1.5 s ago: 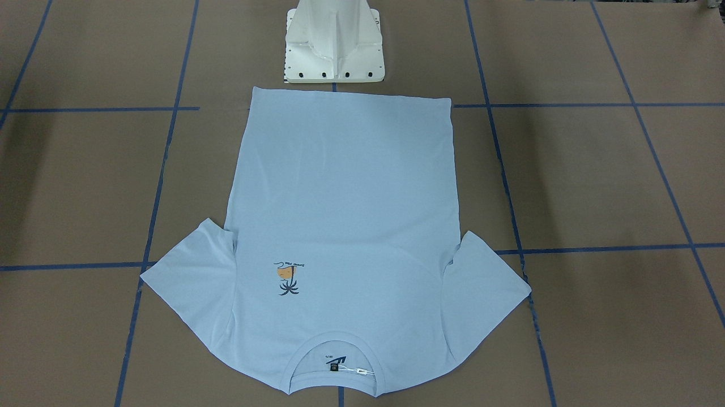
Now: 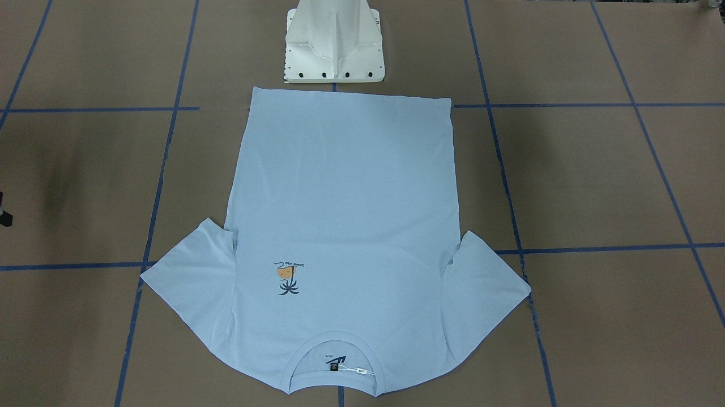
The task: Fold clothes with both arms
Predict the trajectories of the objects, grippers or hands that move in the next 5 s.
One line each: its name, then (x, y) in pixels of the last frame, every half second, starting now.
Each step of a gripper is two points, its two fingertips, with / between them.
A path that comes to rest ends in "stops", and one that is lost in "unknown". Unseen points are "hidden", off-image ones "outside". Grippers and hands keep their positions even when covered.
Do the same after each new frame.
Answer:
robot's right gripper: (4, 223)/outside (115, 257)/(70, 275) (181, 262)/(139, 273) (181, 262)/(139, 272) (174, 268)/(135, 276) (165, 272)/(146, 276) (164, 273)/(148, 276) (164, 278)/(164, 278) (205, 264)/(205, 264) (262, 272)/(261, 272) (284, 304)/(284, 304)

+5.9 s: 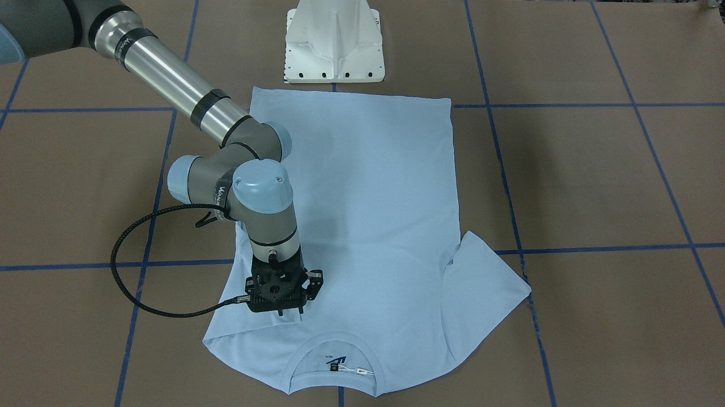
robot's left gripper: outside outside outside/(690, 223) (647, 240)/(604, 239) (592, 274)/(550, 277) (557, 283)/(518, 286) (542, 286)/(505, 288) (536, 289)/(508, 291) (529, 291)/(514, 292) (518, 291)/(517, 291) (474, 294)/(474, 294)
robot's right gripper: (298, 311)/(285, 312) (316, 298)/(272, 303) (300, 267)/(253, 269) (258, 241)/(208, 241) (197, 217)/(141, 221) (182, 212)/(127, 216) (181, 213)/(126, 216) (182, 215)/(128, 219) (183, 225)/(130, 229) stops

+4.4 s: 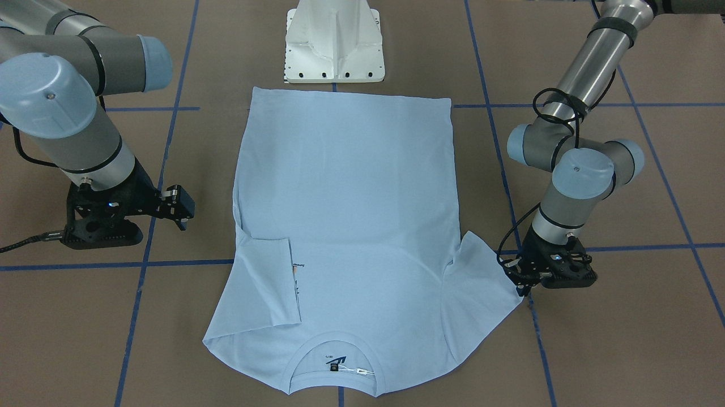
robot's left gripper: (520, 291)/(519, 291) (494, 295)/(493, 295) (405, 290)/(405, 290) (389, 298)/(388, 298) (409, 306)/(380, 310) (440, 277)/(399, 280) (486, 223)/(444, 221) (508, 200)/(466, 195) (512, 197)/(470, 192) stops
robot's right gripper: (182, 226)/(128, 230) (181, 226)/(127, 231) (180, 226)/(126, 231) (177, 227)/(123, 230) (178, 227)/(124, 230) (180, 218)/(128, 220) (202, 169)/(160, 170) (246, 122)/(210, 122) (272, 100)/(237, 101) stops

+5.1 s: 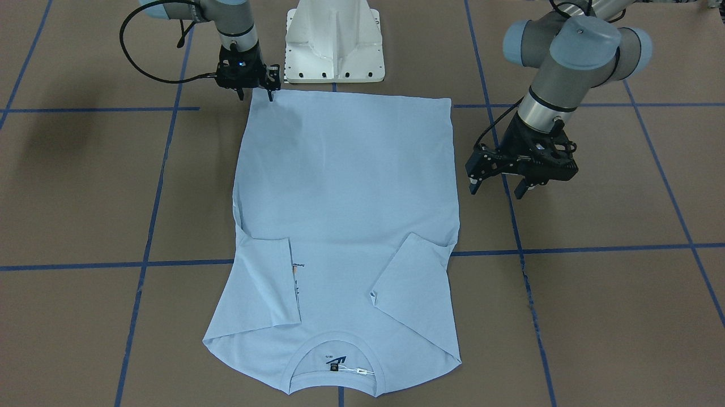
robot's left gripper: (514, 196)/(473, 192) (513, 196)/(472, 191) (513, 196)/(472, 191) (515, 195)/(475, 191) (512, 146)/(477, 146) (468, 115)/(437, 120) (463, 114)/(433, 119) (459, 107)/(429, 112) (454, 108)/(431, 111) (447, 108)/(437, 109) (443, 105)/(438, 106)
robot's right gripper: (272, 100)/(242, 99) (268, 98)/(246, 98) (257, 99)/(256, 99) (258, 100)/(257, 100) (264, 94)/(263, 94) stops

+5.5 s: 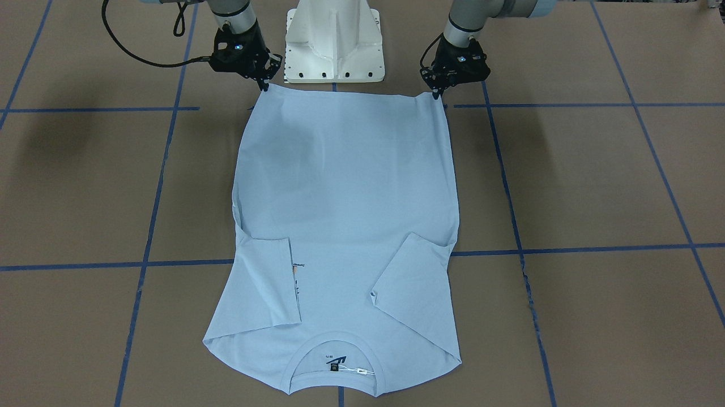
light blue T-shirt: (342, 243) (342, 220) (342, 198) (342, 176) (343, 164) (346, 189) (349, 208) (350, 214) (351, 218) stops
robot's left gripper: (435, 98)/(435, 98) (426, 68)/(425, 68) (427, 47)/(426, 47) (420, 13)/(419, 13) (423, 22)/(422, 21) (439, 54)/(438, 54) (459, 131)/(458, 131) (479, 172)/(478, 172) (480, 209)/(479, 209) (477, 240)/(476, 240) (475, 243)/(474, 243)
robot's right gripper: (266, 90)/(265, 90) (260, 75)/(259, 75) (234, 47)/(233, 47) (227, 28)/(226, 28) (228, 45)/(227, 45) (226, 92)/(225, 92) (229, 156)/(228, 156) (229, 199)/(228, 199) (236, 250)/(235, 250) (236, 265)/(236, 265) (238, 266)/(237, 266)

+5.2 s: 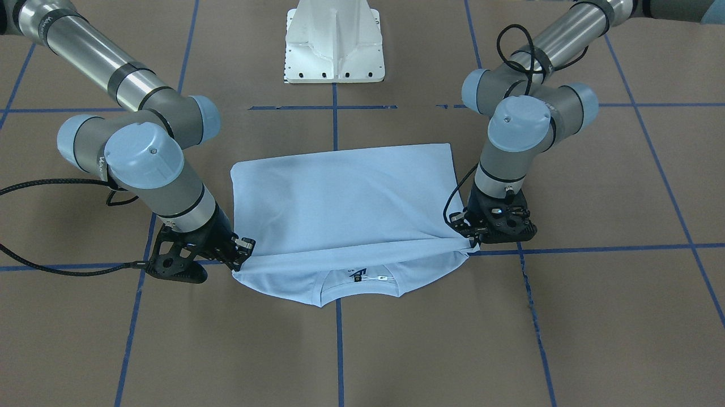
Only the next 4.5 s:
light blue T-shirt: (351, 222) (351, 222) (351, 222) (351, 222) (351, 222) (351, 222) (331, 204) (306, 182) (282, 161) (279, 158)
robot's left gripper: (474, 243)/(473, 243) (477, 243)/(468, 244) (492, 238)/(453, 241) (492, 230)/(450, 232) (493, 228)/(450, 231) (493, 228)/(450, 230) (493, 228)/(451, 231) (494, 228)/(451, 231) (493, 226)/(450, 229) (483, 212)/(441, 214)
robot's right gripper: (238, 267)/(237, 267) (249, 267)/(225, 265) (263, 249)/(222, 246) (257, 193)/(219, 193) (256, 176)/(220, 176) (250, 175)/(230, 175) (237, 171)/(236, 171) (211, 132)/(211, 132) (202, 85)/(201, 85) (225, 78)/(204, 79)

